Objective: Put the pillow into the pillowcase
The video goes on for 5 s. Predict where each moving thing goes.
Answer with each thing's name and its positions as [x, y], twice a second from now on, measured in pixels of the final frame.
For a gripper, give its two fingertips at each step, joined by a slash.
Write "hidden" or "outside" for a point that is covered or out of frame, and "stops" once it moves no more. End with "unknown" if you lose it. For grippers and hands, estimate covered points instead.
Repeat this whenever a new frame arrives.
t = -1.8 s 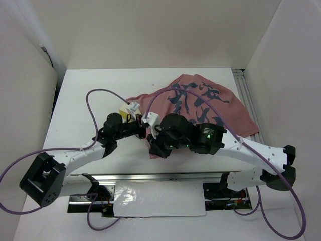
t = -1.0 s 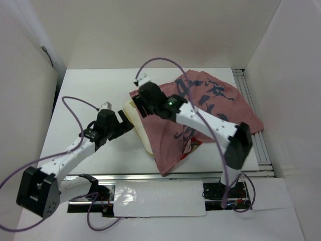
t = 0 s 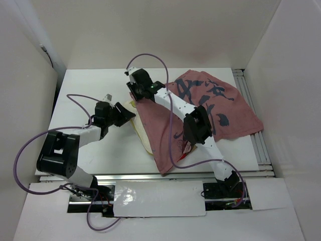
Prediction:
pink and red printed pillowcase: [194, 114] [194, 114] [195, 114] [196, 114] [196, 114] [191, 108] [187, 102] [190, 100] [192, 101] [188, 103] [188, 104]
cream pillow with yellow edge: [173, 115] [173, 115] [174, 115] [175, 115] [176, 115] [178, 108] [181, 101] [183, 99] [183, 100] [179, 103] [179, 104]
robot's left gripper: [130, 118]/[135, 114] [135, 117]/[135, 117] [135, 118]/[135, 118] [135, 119]/[135, 119] [138, 118]/[138, 118] [149, 108]/[149, 108] [153, 88]/[153, 88] [145, 101]/[156, 95] [143, 123]/[154, 120] [144, 146]/[151, 145] [149, 143]/[154, 142]
robot's right gripper: [134, 96]/[138, 94] [135, 97]/[138, 95] [125, 103]/[133, 97] [141, 95]/[141, 95] [127, 93]/[127, 93] [120, 82]/[120, 82] [121, 80]/[121, 80] [127, 85]/[127, 85] [128, 97]/[128, 97] [115, 112]/[122, 107] [148, 121]/[159, 115]

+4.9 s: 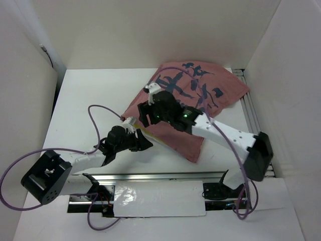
pink and red printed pillowcase: [188, 104] [188, 104] [188, 104] [187, 102] [187, 101] [187, 101] [188, 102] [196, 103] [201, 105] [200, 108] [200, 109]
cream pillow with yellow edge: [179, 104] [179, 104] hidden [179, 103] [180, 103] [181, 100] hidden hidden [187, 107] stops
robot's left gripper: [147, 144]/[153, 144] [151, 138]/[156, 137] [154, 132]/[158, 131] [152, 132]/[158, 131] [155, 134]/[161, 134] [164, 122]/[164, 122] [174, 104]/[174, 104] [178, 118]/[179, 117] [157, 137]/[169, 137] [134, 136]/[148, 135] [118, 121]/[132, 116]
robot's right gripper: [140, 119]/[151, 112] [165, 141]/[174, 134] [166, 142]/[174, 134] [173, 131]/[173, 131] [161, 125]/[161, 125] [153, 121]/[153, 121] [148, 121]/[148, 121] [154, 125]/[154, 125] [160, 127]/[160, 127] [159, 135]/[162, 133] [165, 148]/[178, 141]

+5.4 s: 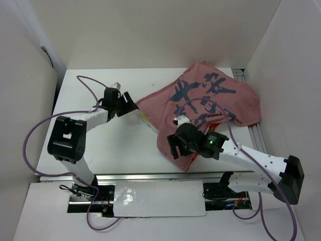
pink and red printed pillowcase: [200, 109] [200, 109] [200, 109] [200, 109] [200, 109] [200, 105] [202, 102] [204, 97] [205, 98] [198, 107] [191, 111]
robot's left gripper: [129, 111]/[138, 107] [140, 107]/[140, 107] [130, 106]/[130, 106] [133, 119]/[133, 119] [155, 119]/[155, 119] [160, 102]/[160, 102] [168, 93]/[168, 93] [175, 92]/[175, 92] [170, 95]/[172, 94] [148, 115]/[159, 112] [119, 146]/[130, 141]
robot's right gripper: [172, 152]/[185, 146] [160, 133]/[169, 127] [140, 116]/[148, 109] [148, 107]/[148, 107] [139, 100]/[139, 100] [136, 98]/[136, 98] [127, 103]/[127, 103] [117, 108]/[117, 108] [116, 116]/[116, 116] [129, 93]/[129, 93] [120, 109]/[120, 109]

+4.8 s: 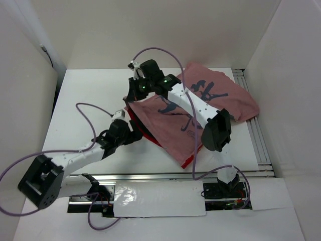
pink and red printed pillowcase: [192, 110] [191, 111] [190, 111] [191, 111] [190, 110] [188, 108] [188, 108] [187, 108] [179, 103] [168, 97] [167, 97]
robot's left gripper: [131, 137]/[142, 133] [109, 149]/[121, 141] [116, 149]/[130, 144] [140, 139]/[151, 137] [145, 111]/[155, 108] [120, 107]/[133, 100] [114, 116]/[125, 106] [132, 117]/[132, 117] [116, 121]/[116, 121] [110, 127]/[110, 127] [108, 125]/[108, 125]
robot's right gripper: [127, 101]/[127, 101] [114, 121]/[114, 121] [118, 118]/[131, 111] [183, 110]/[199, 112] [168, 117]/[182, 117] [167, 99]/[181, 99] [187, 116]/[203, 119] [198, 135]/[213, 142] [200, 125]/[214, 132] [212, 99]/[227, 107] [215, 127]/[228, 136]

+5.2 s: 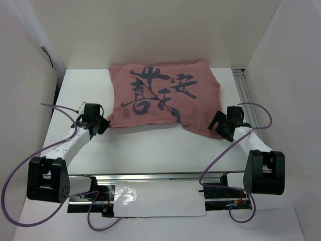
pink and red printed pillowcase: [167, 97] [166, 97] [165, 97] [164, 98] [164, 98] [160, 96] [161, 95] [166, 117] [164, 121] [162, 124] [162, 124]
robot's left gripper: [108, 125]/[108, 125] [107, 125]/[107, 125] [105, 122]/[105, 122] [104, 122]/[104, 122] [104, 124]/[104, 124] [101, 118]/[101, 118] [58, 65]/[58, 65] [47, 58]/[47, 58] [90, 81]/[96, 79] [75, 77]/[90, 68] [87, 124]/[103, 116]
robot's right gripper: [209, 128]/[223, 137] [212, 129]/[216, 132] [219, 107]/[221, 108] [211, 124]/[225, 132] [206, 129]/[216, 134] [214, 118]/[214, 118] [266, 56]/[266, 56] [289, 48]/[289, 48] [221, 80]/[234, 84] [225, 65]/[241, 71] [218, 99]/[234, 107]

